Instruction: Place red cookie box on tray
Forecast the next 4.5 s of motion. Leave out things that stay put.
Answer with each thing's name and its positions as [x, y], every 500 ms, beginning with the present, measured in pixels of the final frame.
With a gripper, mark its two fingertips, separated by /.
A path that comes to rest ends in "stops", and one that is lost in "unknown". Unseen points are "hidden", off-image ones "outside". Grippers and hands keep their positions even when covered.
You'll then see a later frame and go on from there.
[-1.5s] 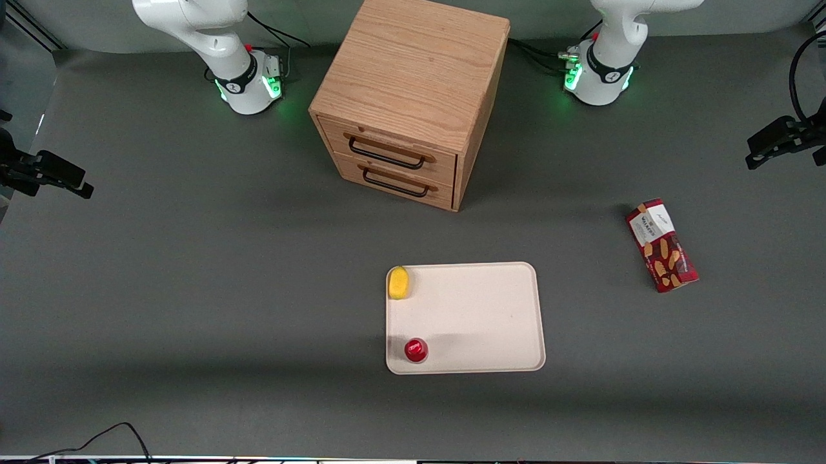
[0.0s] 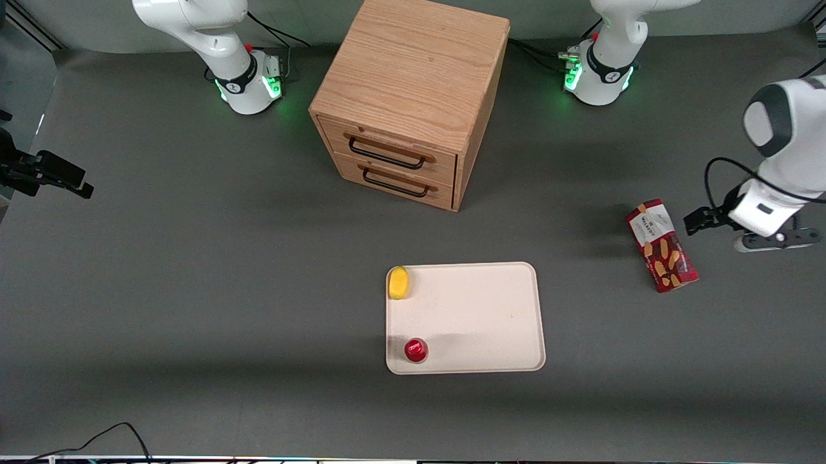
red cookie box: [662, 246] [662, 246] [664, 246] [672, 237] [688, 195] [576, 232] [517, 281] [515, 297] stops
gripper: [690, 232]/[732, 227] [660, 247]/[697, 243] [658, 252]/[671, 251] [669, 243]/[673, 242] [681, 204]/[687, 204] [577, 240]/[583, 239] [512, 290]/[516, 288] [516, 306]/[520, 305] [508, 310]/[530, 303] [527, 278]/[569, 268]

